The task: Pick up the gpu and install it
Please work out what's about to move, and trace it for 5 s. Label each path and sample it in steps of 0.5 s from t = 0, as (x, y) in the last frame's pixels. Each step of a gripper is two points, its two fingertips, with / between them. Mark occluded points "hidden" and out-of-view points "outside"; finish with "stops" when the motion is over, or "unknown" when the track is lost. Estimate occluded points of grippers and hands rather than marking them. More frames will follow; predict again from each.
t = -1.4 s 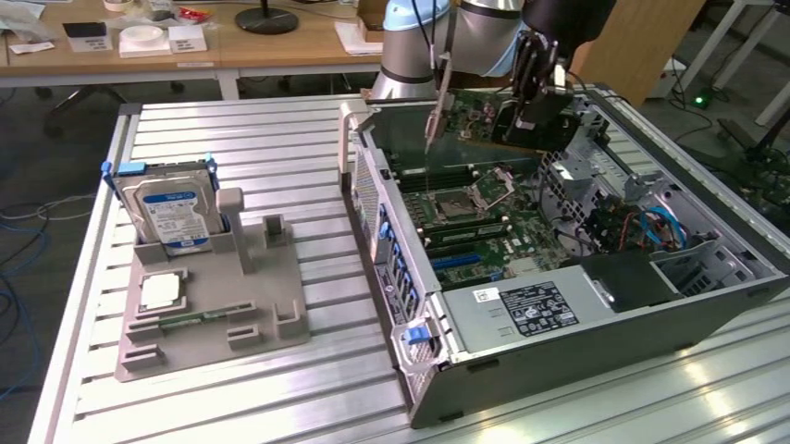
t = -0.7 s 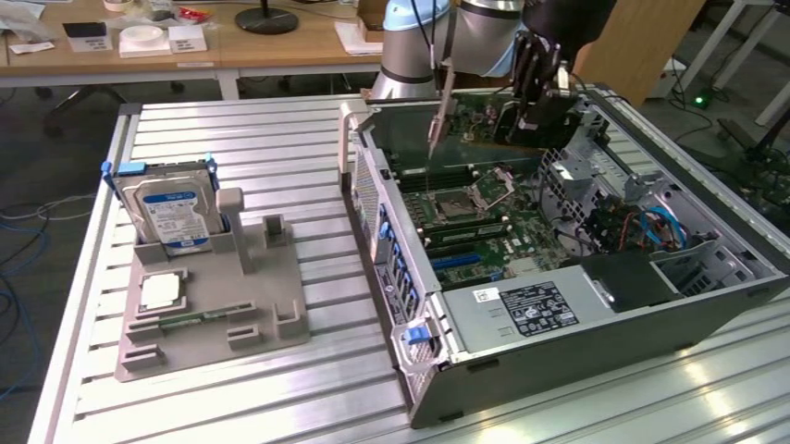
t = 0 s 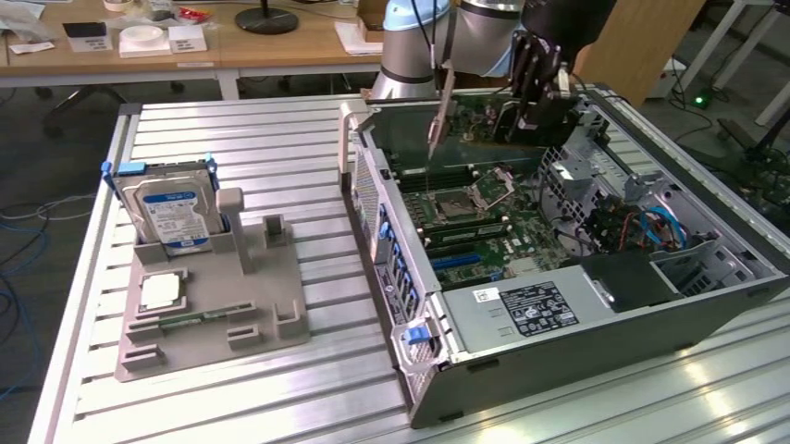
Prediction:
graphics card: (507, 120) (509, 121) (510, 123) (509, 125) (507, 129) (505, 135) (502, 142) (500, 148) (499, 154) (496, 160) (497, 164)
gripper: (509, 132)/(513, 142) (511, 133)/(516, 144) (511, 133)/(516, 144) (510, 135)/(515, 145) (508, 140)/(513, 150) (506, 144)/(511, 155) (504, 151)/(509, 162) (502, 157)/(507, 168) (500, 163)/(505, 174) (498, 168)/(503, 178) (500, 172)/(506, 182)

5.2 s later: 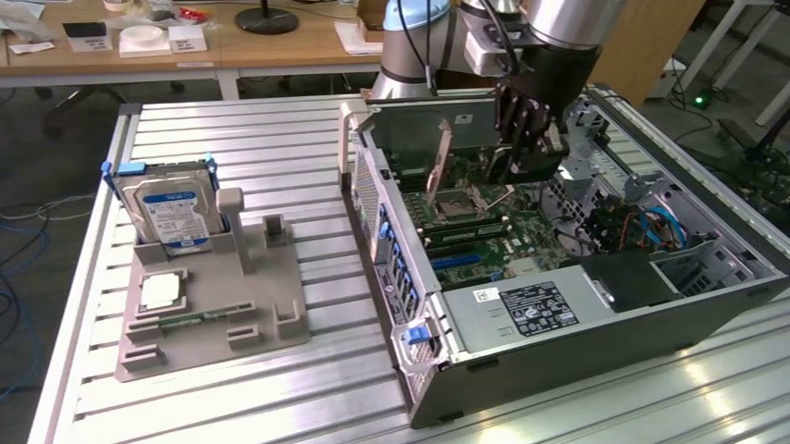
graphics card: (497, 165) (495, 170) (491, 175) (488, 180) (483, 186) (480, 191) (478, 195) (478, 198) (477, 202) (476, 206) (475, 209)
gripper: (500, 172)/(505, 183) (498, 175)/(503, 186) (492, 181)/(498, 192) (491, 186)/(496, 197) (486, 191)/(492, 202) (483, 196)/(488, 207) (481, 201)/(486, 211) (478, 202)/(483, 213) (479, 206)/(484, 217) (478, 211)/(483, 222) (476, 216)/(481, 226)

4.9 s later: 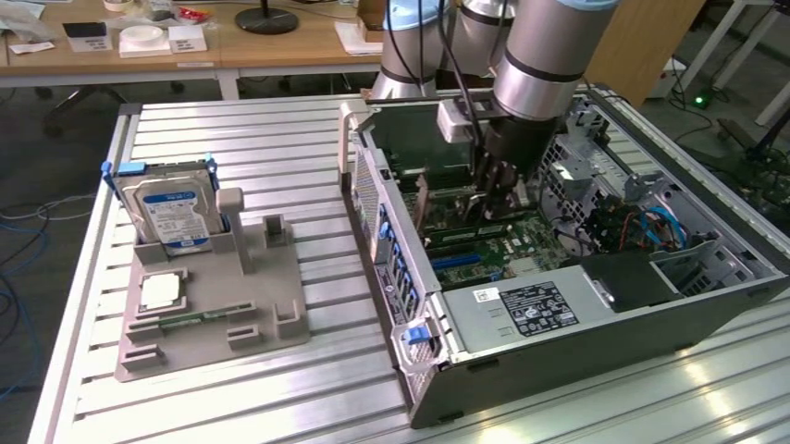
graphics card: (475, 208) (473, 212) (472, 216) (470, 219) (469, 222) (468, 224) (467, 227) (465, 229) (465, 232) stops
gripper: (476, 215)/(481, 225) (474, 219)/(478, 229) (473, 222)/(478, 233) (472, 225)/(476, 236) (470, 228)/(475, 238) (470, 231)/(475, 242) (469, 233)/(473, 244) (467, 236)/(471, 247) (466, 239)/(471, 250) stops

